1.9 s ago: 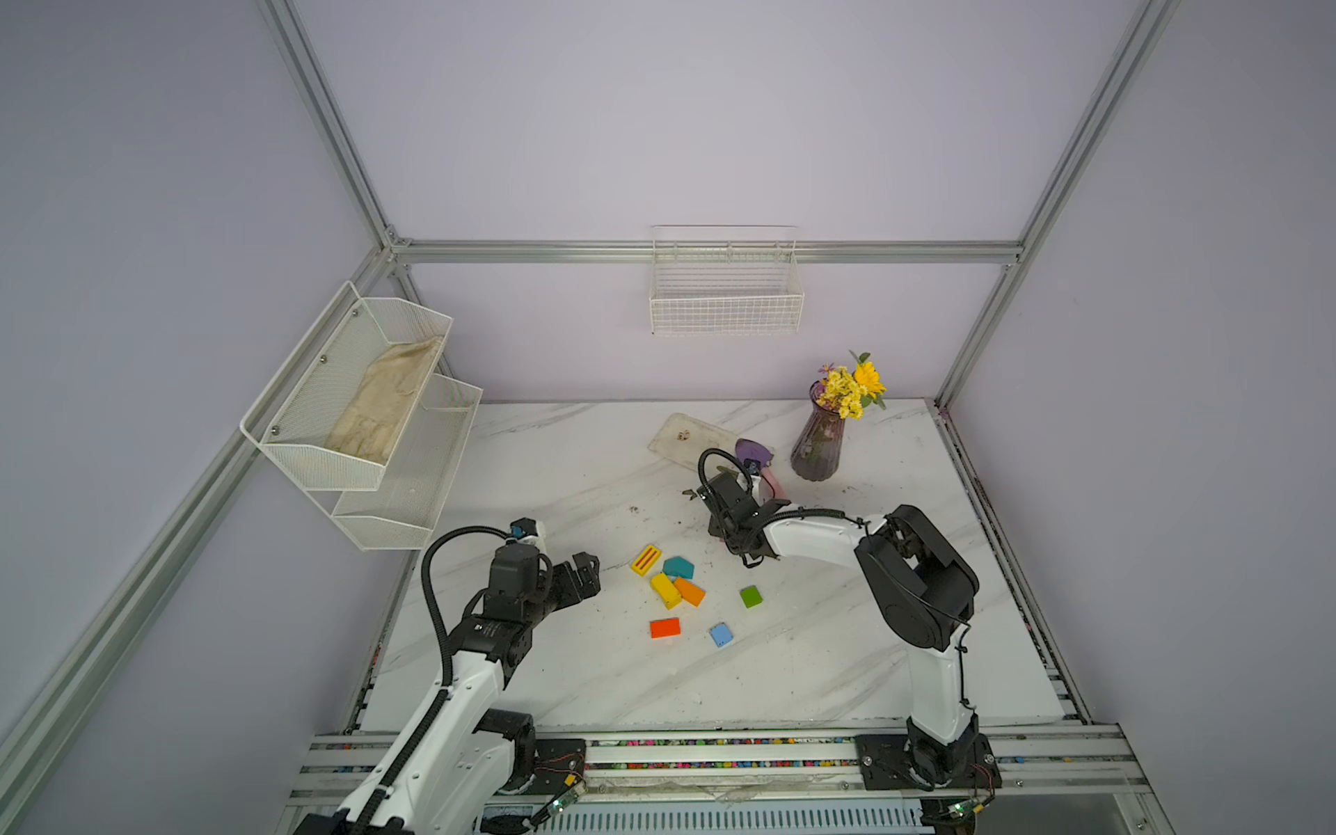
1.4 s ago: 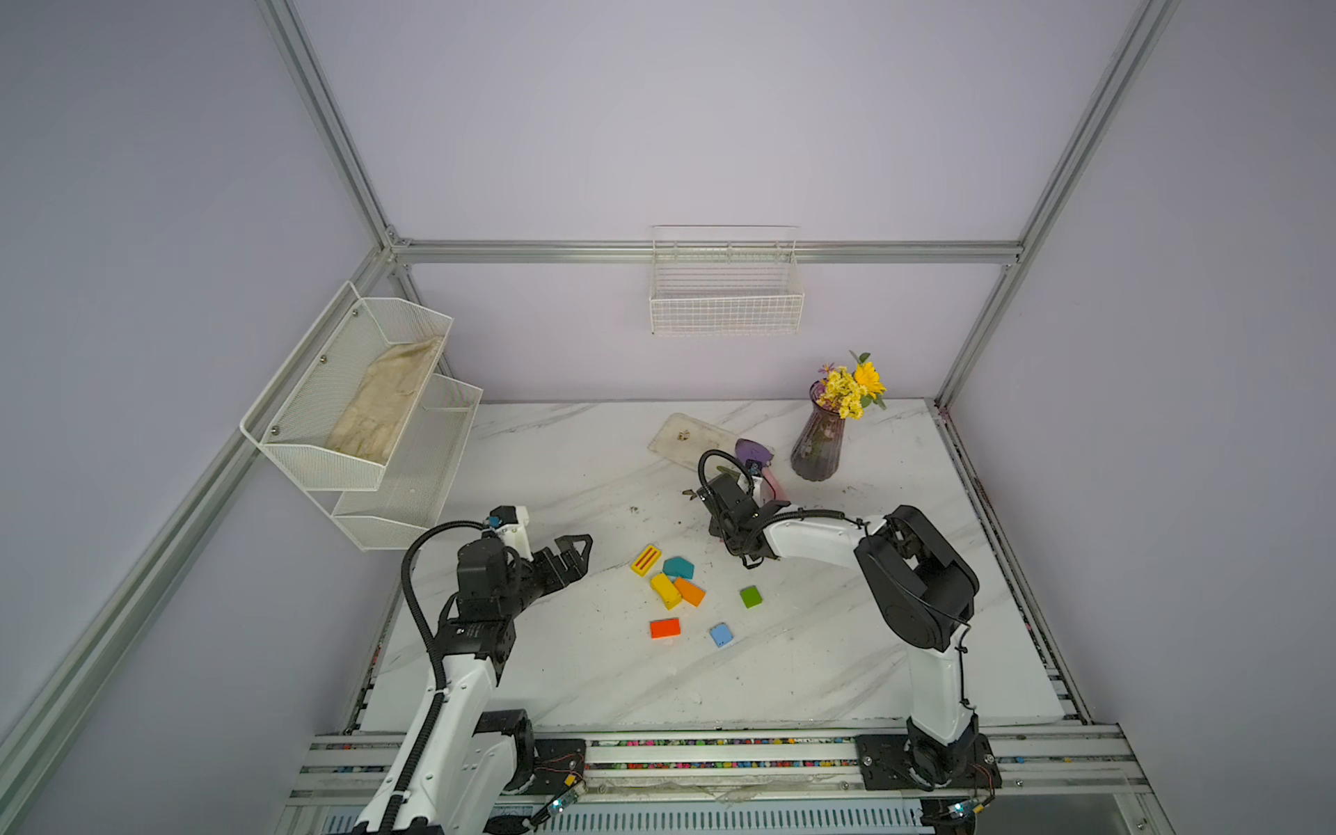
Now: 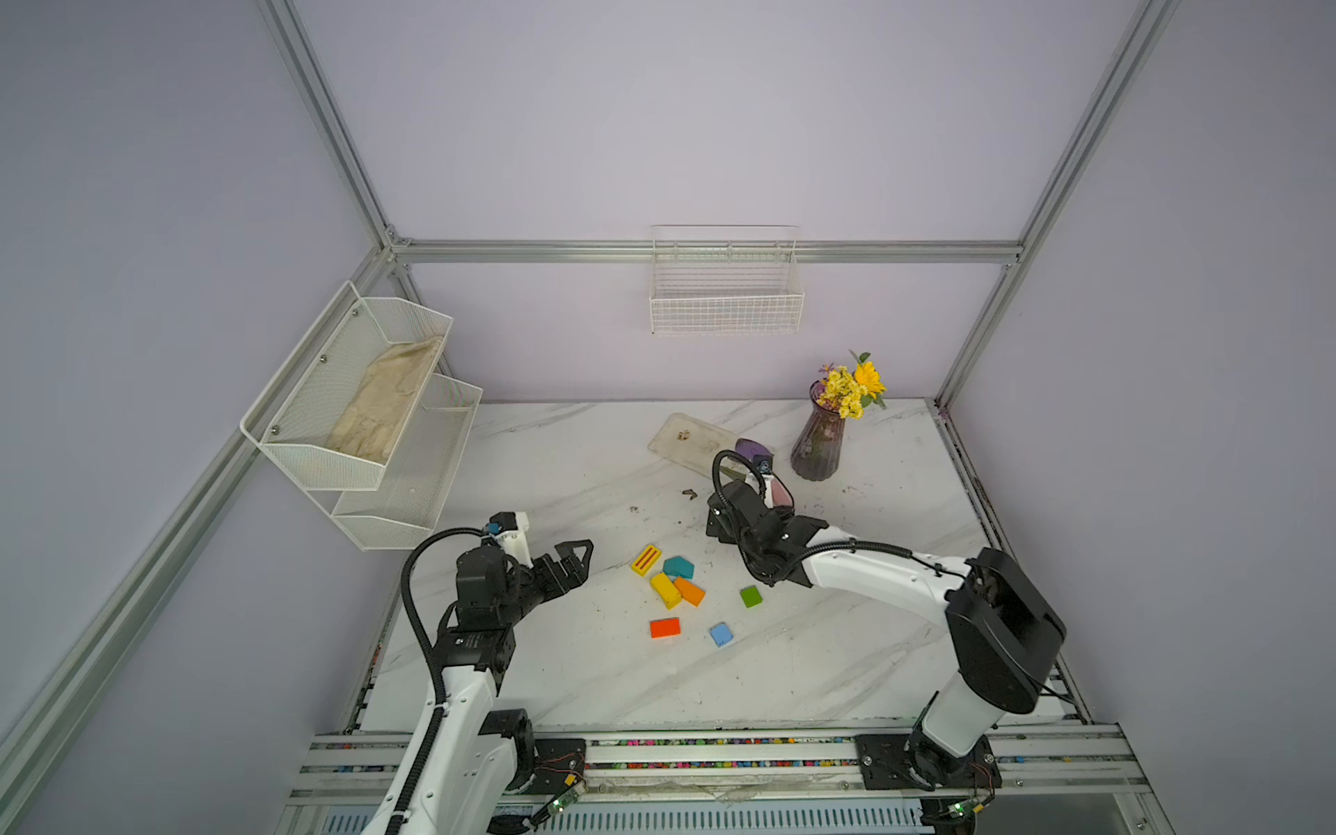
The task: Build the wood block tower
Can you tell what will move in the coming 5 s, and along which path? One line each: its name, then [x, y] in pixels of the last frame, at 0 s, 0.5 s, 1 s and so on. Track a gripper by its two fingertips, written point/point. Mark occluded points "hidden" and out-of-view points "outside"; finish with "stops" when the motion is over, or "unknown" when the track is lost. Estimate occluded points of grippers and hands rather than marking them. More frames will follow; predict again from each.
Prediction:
robot's right gripper: [717, 506]/[766, 509] [701, 573]/[751, 566] [665, 607]/[713, 595] [651, 608]/[698, 598] [681, 598]/[721, 595] [702, 573]/[737, 574] [671, 587]/[717, 578] [673, 577]/[719, 568] [679, 563]/[720, 557] [685, 562]/[713, 559] [690, 547]/[720, 546]

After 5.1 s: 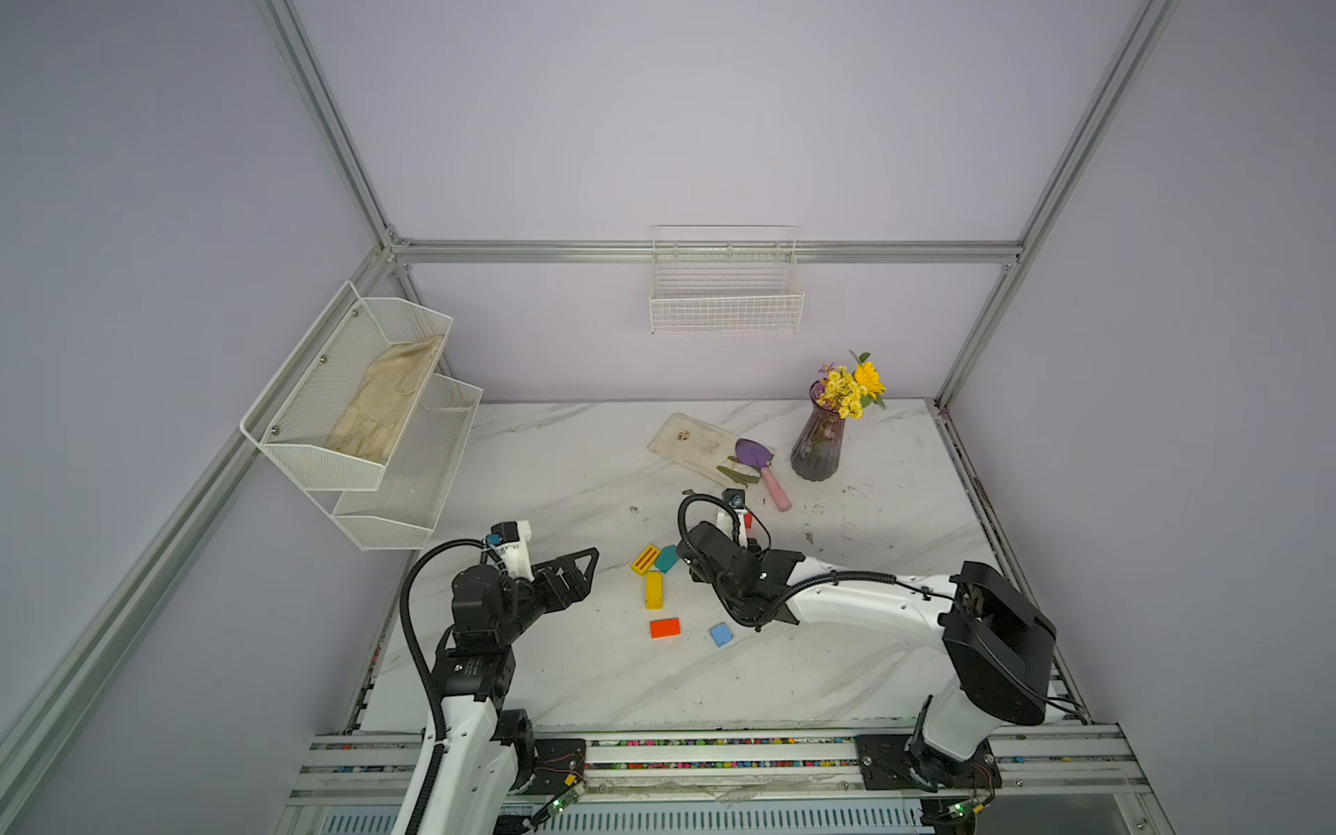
robot's right gripper: [698, 540]/[728, 540] [733, 530]/[763, 534] [733, 534]/[762, 538] [724, 532]/[752, 536] [720, 529]/[748, 532] [718, 528]/[746, 531] [715, 527]/[750, 531] [718, 528]/[749, 530] [719, 527]/[750, 529] [716, 526]/[756, 527] [727, 535]/[764, 536]

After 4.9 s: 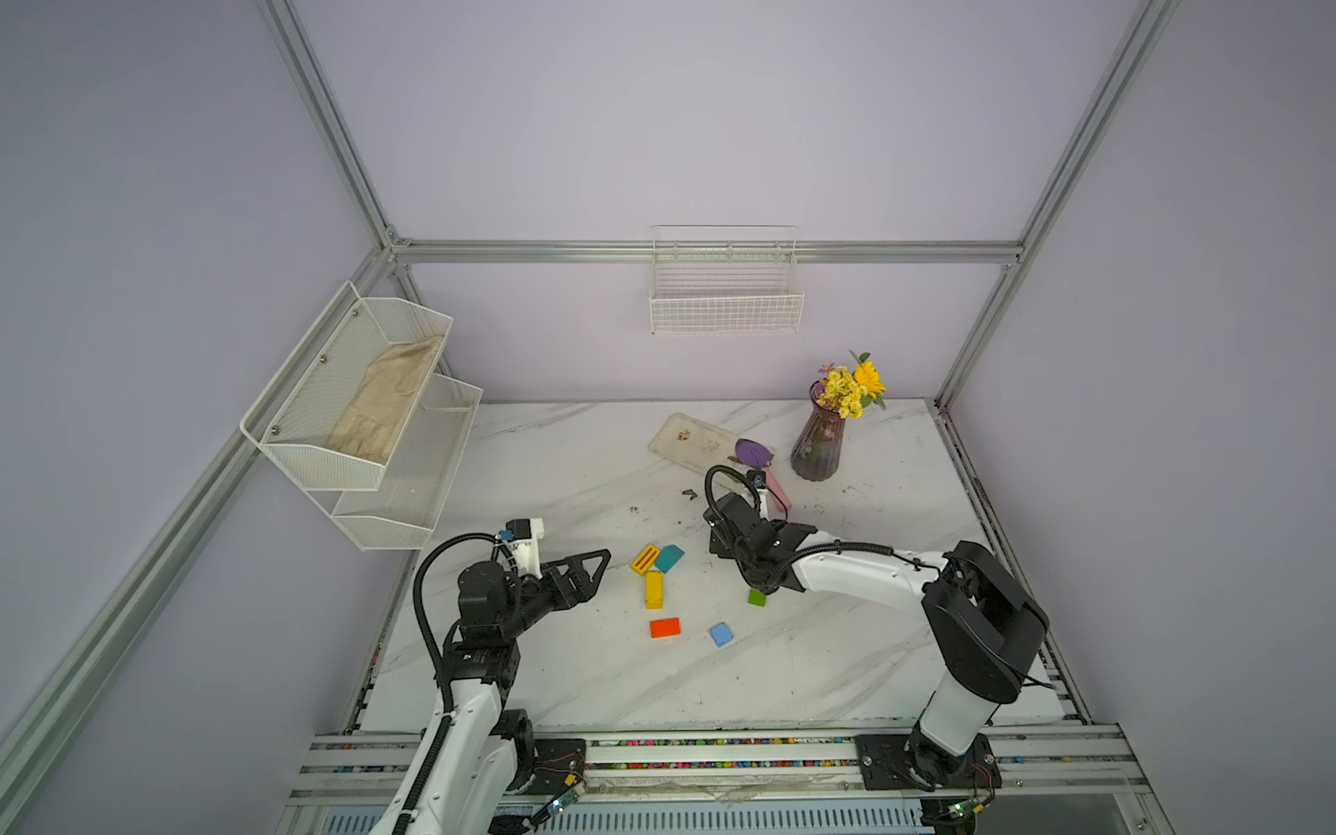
robot's right gripper: [720, 524]/[761, 525] [732, 548]/[758, 548] [737, 544]/[756, 545] [732, 538]/[749, 537] [730, 534]/[747, 533] [734, 531]/[757, 531] [722, 480]/[742, 482] [729, 490]/[743, 491] [728, 492]/[741, 493] [729, 497]/[743, 498] [726, 483]/[755, 486]

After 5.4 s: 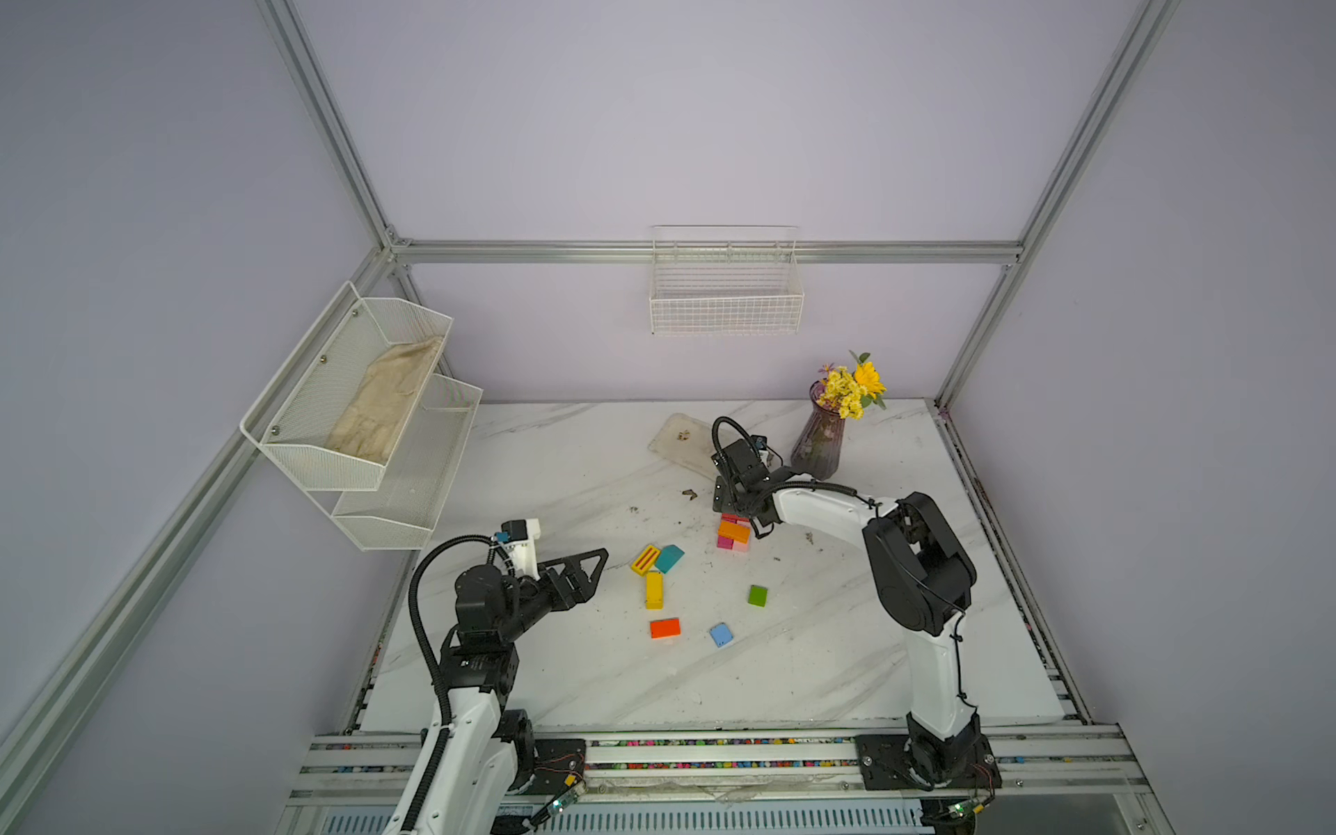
robot's right gripper: [723, 493]/[765, 496] [724, 503]/[760, 506] [727, 506]/[756, 509] [728, 503]/[759, 507] [736, 502]/[763, 506] [760, 503]/[789, 508] [711, 538]/[741, 541] [702, 542]/[731, 545] [710, 537]/[739, 541] [717, 535]/[745, 539] [723, 529]/[751, 533]

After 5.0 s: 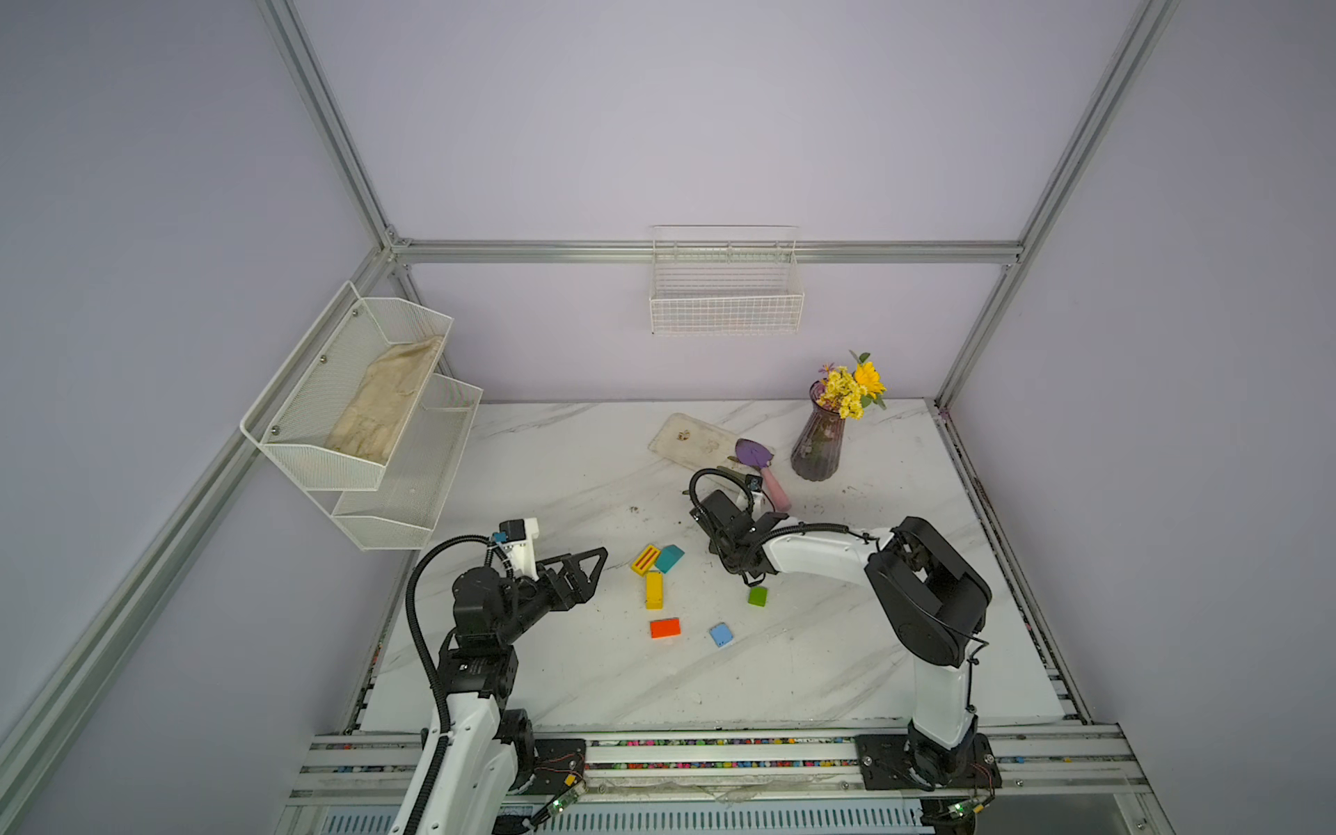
robot's left gripper: [572, 557]/[604, 552] [572, 557]/[604, 552] [572, 557]/[604, 552] [572, 557]/[604, 552] [622, 567]/[654, 566] [680, 550]/[727, 561] [683, 544]/[730, 558] [686, 541]/[733, 555] stops
robot's right gripper: [723, 529]/[751, 533] [719, 524]/[748, 528] [720, 524]/[754, 529] [715, 520]/[757, 523] [743, 480]/[774, 483] [740, 491]/[767, 492] [740, 502]/[764, 501] stops

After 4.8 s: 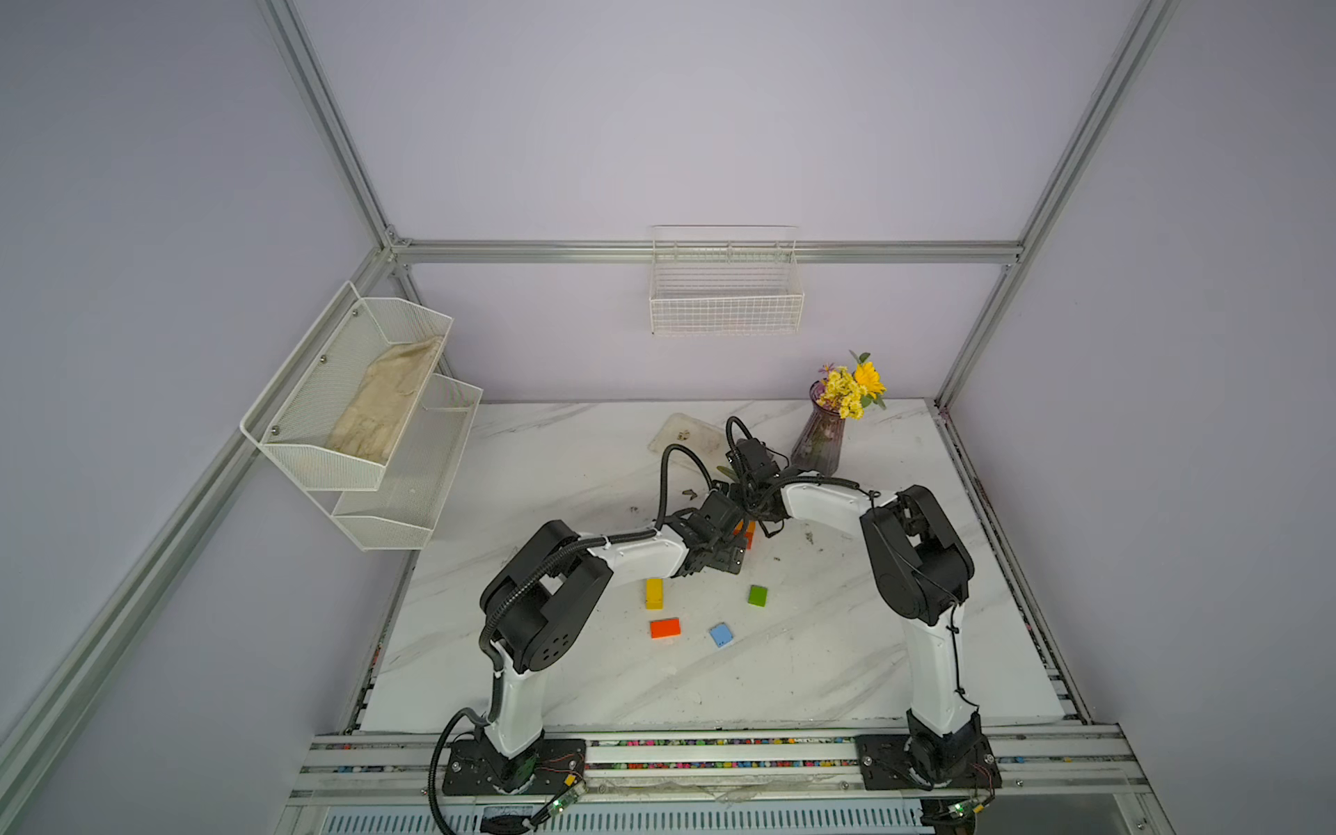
teal block: hidden hidden [668, 557] [668, 557] [668, 557] [668, 557] [668, 557] [669, 553] [675, 535] [676, 530] hidden
robot's left gripper: [688, 534]/[735, 549] [689, 534]/[735, 547] [681, 491]/[734, 501] [511, 558]/[565, 534] [497, 594]/[553, 568] stops
robot's right gripper: [733, 503]/[757, 503] [735, 502]/[760, 502] [754, 476]/[789, 478] [740, 528]/[776, 526] [642, 592]/[676, 581] [630, 584]/[660, 575] [637, 582]/[665, 574] [634, 576]/[665, 568] [623, 554]/[664, 543] [611, 548]/[654, 534] [607, 541]/[647, 523]

